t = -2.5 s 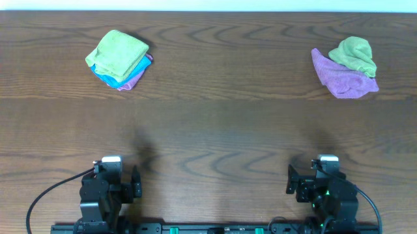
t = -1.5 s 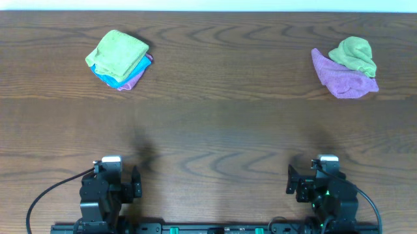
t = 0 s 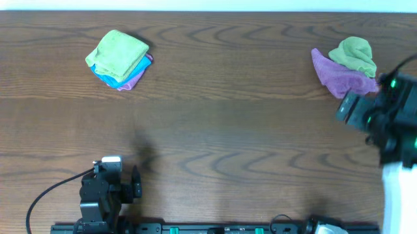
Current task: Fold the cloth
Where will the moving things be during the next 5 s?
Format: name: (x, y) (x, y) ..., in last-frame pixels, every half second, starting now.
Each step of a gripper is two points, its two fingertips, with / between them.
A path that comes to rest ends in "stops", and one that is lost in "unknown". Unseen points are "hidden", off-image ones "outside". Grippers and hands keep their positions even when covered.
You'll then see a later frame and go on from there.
purple cloth: (343, 77) (343, 77) (343, 77) (340, 77) (312, 80) (269, 84) (226, 89) (211, 85) stops
robot's right gripper: (345, 99)/(384, 114) (353, 68)/(387, 82) (339, 74)/(369, 86) (340, 80)/(340, 80) (327, 48)/(327, 48) (229, 89)/(229, 89) (207, 91)/(208, 90) (236, 78)/(263, 71) (222, 109)/(244, 104) (222, 110)/(243, 108) (233, 108)/(253, 108)

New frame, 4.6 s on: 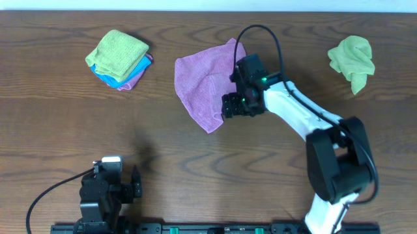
robot's right gripper: (223, 112)/(243, 110) (236, 106)/(254, 106) (236, 101)/(250, 101) (236, 100)/(247, 100) (242, 99)/(242, 99) (220, 82)/(220, 82) (190, 119)/(199, 112) (202, 112)/(217, 106) (202, 116)/(217, 113) (199, 117)/(211, 116) (206, 116)/(206, 116)

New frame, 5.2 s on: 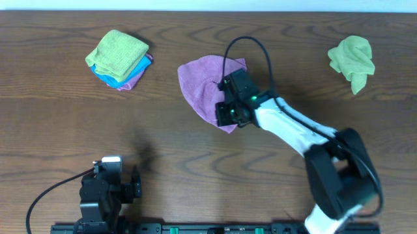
purple cloth: (213, 90) (230, 92) (244, 94) (244, 94) (244, 94) (244, 94) (244, 94) (244, 94) (244, 94) (245, 94) (243, 97)
robot's left gripper: (105, 168)/(137, 168) (105, 168)/(137, 168) (105, 168)/(137, 168) (105, 168)/(137, 168) (105, 168)/(137, 168) (105, 168)/(137, 168) (114, 155)/(146, 157) (120, 141)/(150, 139) (133, 118)/(159, 113) (138, 121)/(161, 110) (139, 121)/(161, 110)
robot's right gripper: (222, 116)/(222, 116) (269, 105)/(271, 105) (302, 106)/(320, 109) (291, 105)/(304, 109) (280, 107)/(296, 111) (271, 115)/(288, 118) (247, 129)/(264, 121) (247, 137)/(263, 125) (242, 149)/(256, 137) (243, 151)/(254, 141) (228, 150)/(228, 150)

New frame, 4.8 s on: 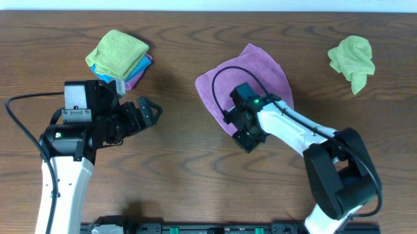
purple cloth: (245, 94) (237, 104) (227, 117) (222, 124) (222, 124) (222, 124) (222, 124) (222, 123) (221, 115) (221, 109) (221, 109)
robot's left gripper: (139, 121)/(161, 110) (137, 121)/(160, 110) (137, 121)/(160, 110) (134, 124)/(156, 110) (158, 147)/(172, 129) (175, 161)/(189, 142) (186, 165)/(202, 146) (192, 158)/(193, 157) (184, 126)/(184, 125) (179, 111)/(179, 111) (179, 110)/(180, 110)
robot's right gripper: (246, 144)/(246, 144) (193, 164)/(194, 164) (189, 160)/(203, 144) (221, 130)/(240, 120) (255, 113)/(276, 111) (255, 114)/(275, 114) (255, 116)/(276, 116) (255, 117)/(276, 117) (250, 140)/(269, 143) (245, 145)/(261, 149) (240, 136)/(254, 139)

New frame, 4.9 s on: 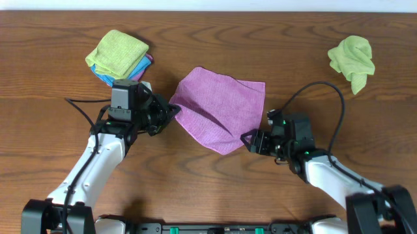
purple cloth: (221, 109) (219, 109) (218, 109) (218, 109) (218, 109) (218, 109) (217, 110) (215, 111) (212, 109) (209, 107) (208, 107)
robot's left gripper: (179, 110)/(179, 109) (180, 110)/(180, 110) (180, 110)/(180, 110) (180, 110)/(181, 110) (181, 110)/(181, 110) (181, 111)/(182, 110) (182, 112)/(183, 111) (178, 133)/(178, 133) (187, 143)/(187, 142) stops
robot's right gripper: (241, 137)/(255, 140) (232, 134)/(243, 136) (226, 116)/(235, 118) (235, 115)/(245, 118) (245, 135)/(259, 141) (234, 142)/(248, 146) (234, 142)/(234, 142) (233, 131)/(233, 131) (219, 115)/(219, 115) (197, 100)/(206, 100) (210, 99)/(222, 99)

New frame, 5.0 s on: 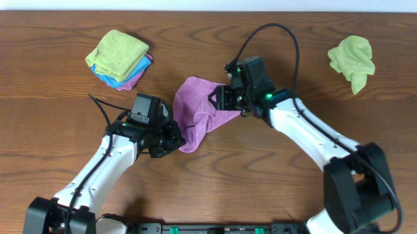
purple cloth: (208, 107) (208, 107) (208, 107) (208, 107) (208, 107) (207, 109) (206, 110) (206, 112) (210, 118) (215, 125) (219, 132)
robot's left gripper: (186, 142)/(187, 142) (186, 142)/(186, 142) (185, 142)/(186, 141) (185, 142)/(186, 141) (185, 142)/(186, 141) (185, 142)/(186, 141) (184, 141)/(184, 141) (183, 141)/(184, 140) (183, 141)/(184, 140) (176, 147)/(177, 147) (175, 157)/(175, 157)
robot's right gripper: (210, 99)/(222, 99) (211, 113)/(223, 115) (207, 108)/(218, 112) (206, 105)/(215, 108) (206, 109)/(216, 112) (207, 110)/(208, 111) (212, 112)/(212, 112) (221, 124)/(221, 124) (241, 136)/(241, 136) (257, 154)/(257, 154) (268, 172)/(268, 172)

